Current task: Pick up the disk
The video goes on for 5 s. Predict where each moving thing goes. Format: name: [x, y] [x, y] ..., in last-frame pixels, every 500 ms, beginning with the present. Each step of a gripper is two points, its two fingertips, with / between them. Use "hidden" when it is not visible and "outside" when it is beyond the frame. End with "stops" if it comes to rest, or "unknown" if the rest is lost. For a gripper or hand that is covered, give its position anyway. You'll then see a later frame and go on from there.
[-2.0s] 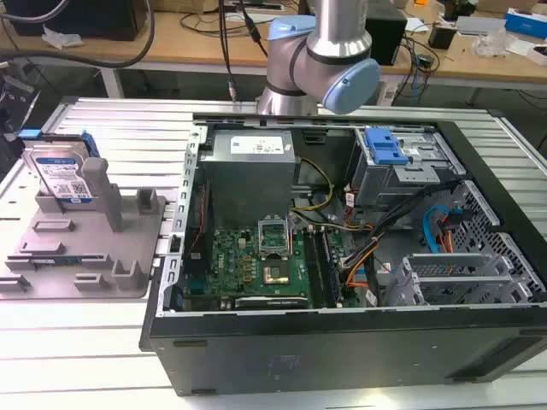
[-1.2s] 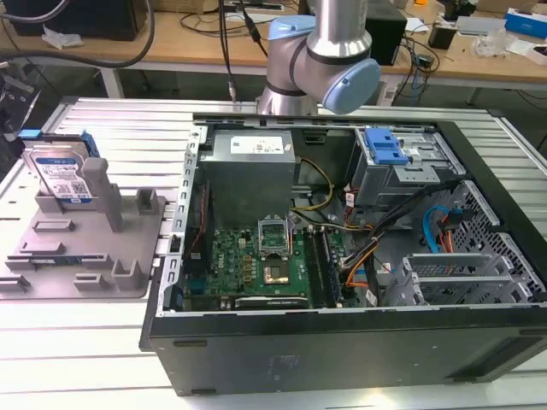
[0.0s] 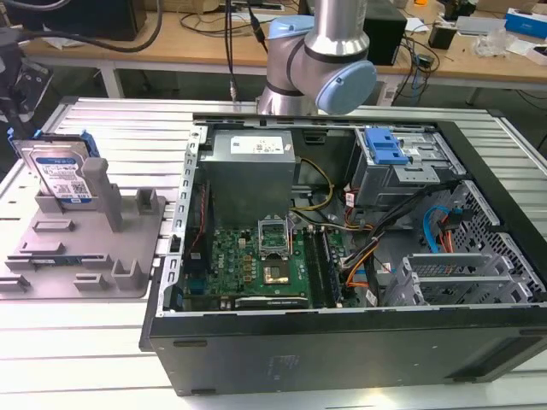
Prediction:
black robot gripper: [24, 140]/[34, 134] [25, 140]/[32, 135] [26, 140]/[30, 135] [21, 141]/[32, 136] [12, 144]/[37, 136] [7, 146]/[42, 133] [3, 147]/[44, 132] [4, 148]/[44, 131] [7, 149]/[44, 130] [10, 147]/[41, 129] [13, 145]/[39, 128]

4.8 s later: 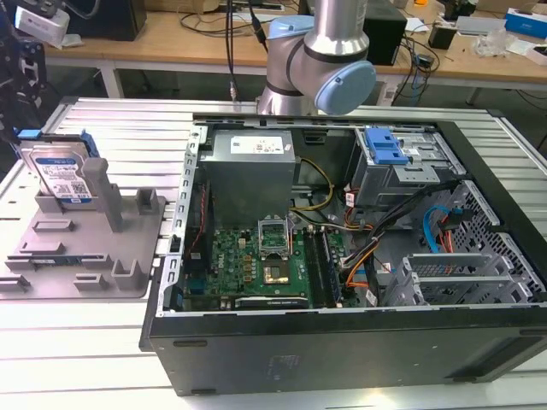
black robot gripper: [12, 145]/[40, 128] [15, 144]/[38, 127] [17, 144]/[36, 126] [18, 143]/[35, 125] [18, 142]/[35, 123] [21, 136]/[35, 116] [21, 132]/[33, 113] [19, 132]/[31, 112] stops

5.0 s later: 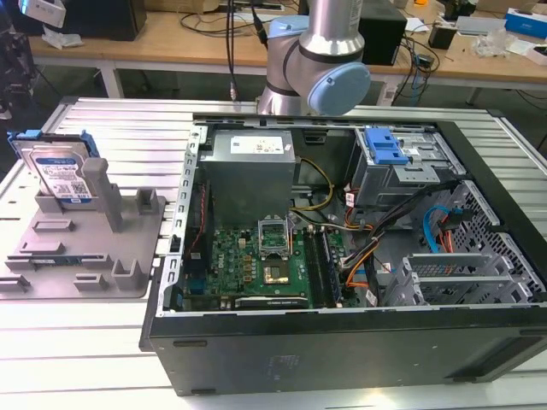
black robot gripper: [15, 131]/[29, 112] [15, 131]/[29, 112] [16, 132]/[29, 113] [16, 134]/[30, 115] [17, 136]/[31, 117] [17, 138]/[32, 119] [18, 140]/[33, 121] [20, 143]/[34, 123] [21, 145]/[35, 126] [22, 147]/[36, 128] [23, 149]/[37, 130]

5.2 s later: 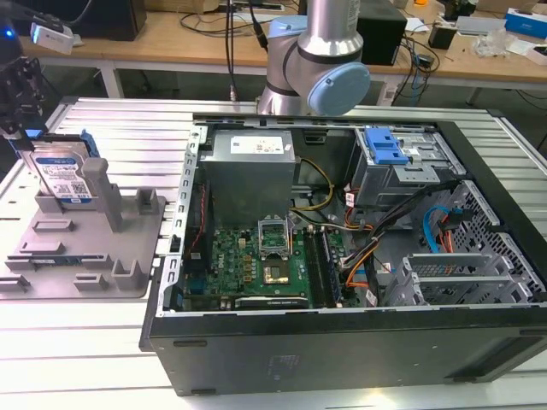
black robot gripper: [24, 150]/[38, 131] [25, 152]/[38, 133] [26, 154]/[38, 135] [27, 155]/[39, 136] [28, 157]/[39, 138] [29, 158]/[39, 139] [29, 159]/[39, 141] [30, 159]/[39, 142] [31, 160]/[38, 144] [32, 159]/[38, 146] [32, 159]/[38, 149]

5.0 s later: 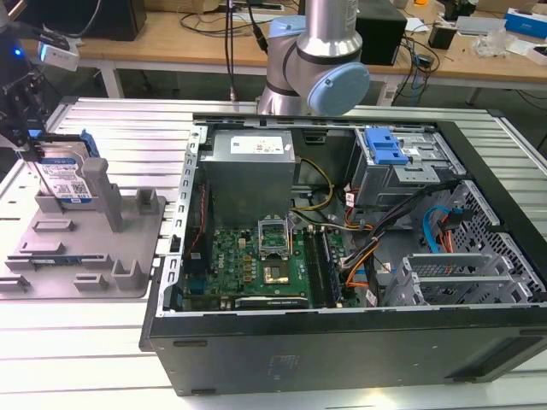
hard disk in blue caddy: [60, 172] [60, 172] [60, 172] [60, 172] [60, 172] [59, 171] [59, 171] [59, 171] [54, 158] [49, 145] [44, 132]
black robot gripper: [32, 159]/[38, 149] [33, 159]/[37, 149] [33, 158]/[37, 150] [33, 158]/[37, 151] [33, 158]/[37, 151] [33, 158]/[36, 151] [33, 157]/[36, 151] [32, 157]/[36, 150] [25, 143]/[29, 136] [17, 129]/[22, 121] [10, 114]/[15, 106]

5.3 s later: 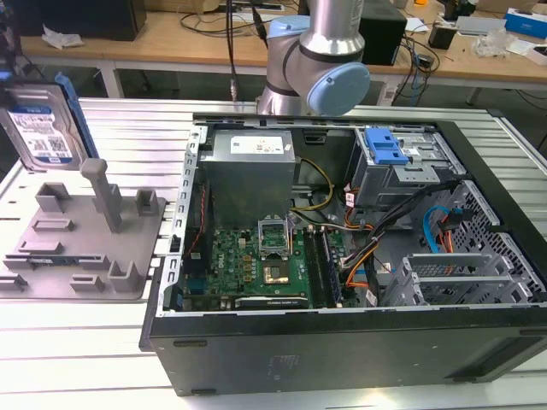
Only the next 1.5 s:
hard disk in blue caddy: [41, 125] [35, 109] [28, 93] [23, 80]

